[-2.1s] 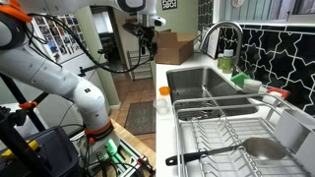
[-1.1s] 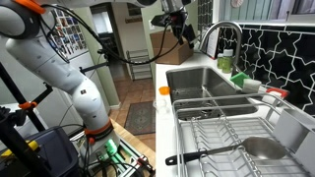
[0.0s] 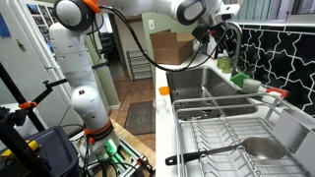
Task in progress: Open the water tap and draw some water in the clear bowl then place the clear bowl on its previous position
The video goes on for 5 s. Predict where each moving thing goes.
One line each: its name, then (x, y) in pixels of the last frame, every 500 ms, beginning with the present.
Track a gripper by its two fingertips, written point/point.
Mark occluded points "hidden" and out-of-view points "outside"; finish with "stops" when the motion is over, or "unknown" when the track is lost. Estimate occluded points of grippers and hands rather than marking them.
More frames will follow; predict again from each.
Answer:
gripper: (232, 57)/(223, 50) (240, 62)/(229, 57) (241, 65)/(230, 60) (240, 66)/(232, 62) (239, 67)/(236, 66) (239, 67)/(237, 66) (239, 67)/(237, 66) (240, 67)/(237, 66) (240, 68)/(237, 66) (240, 68)/(236, 67) (246, 66)/(235, 63)

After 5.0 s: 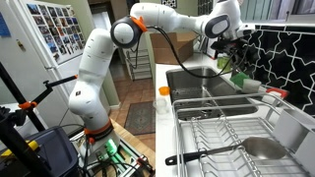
gripper: (246, 66)/(235, 63) (236, 63)/(225, 58) (210, 65)/(201, 58) (206, 65)/(198, 58) (191, 76)/(180, 69) (168, 94)/(161, 83) (166, 104)/(162, 93) (165, 107)/(161, 96) (163, 109)/(160, 100) (162, 109)/(160, 103) (162, 108)/(161, 106)

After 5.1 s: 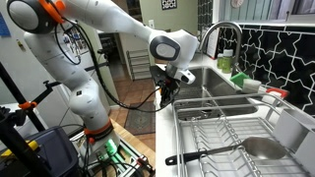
clear plastic bowl: (161, 106) (172, 96) (188, 81) (196, 74) (199, 73) (202, 72) stops
gripper: (162, 108)/(161, 106) (172, 100)/(172, 99) (192, 78)/(191, 77) (201, 74)/(200, 74) (202, 74)/(201, 73) (204, 72)/(203, 72) (208, 71)/(207, 70) stops

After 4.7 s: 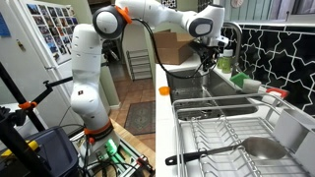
clear plastic bowl: (204, 71) (204, 72) (204, 72) (204, 73) (204, 73) (204, 73) (202, 75) (200, 79) (191, 85) (180, 90) (169, 94)
gripper: (205, 72)/(204, 71) (206, 72)/(205, 71) (206, 73)/(205, 72) (206, 73)/(206, 72) (205, 73)/(204, 73) (205, 73)/(204, 73) (205, 74)/(204, 73) (201, 79)/(201, 78) (198, 89)/(197, 88) (183, 91)/(182, 90) (170, 92)/(169, 91)

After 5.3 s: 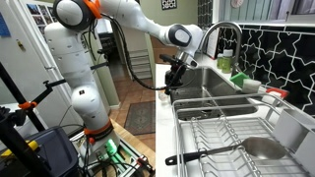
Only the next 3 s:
gripper: (167, 95)/(166, 94) (166, 98)/(165, 97) (168, 99)/(167, 98) (169, 100)/(165, 96) (177, 93)/(168, 88) (179, 72)/(172, 66) (186, 61)/(182, 53)

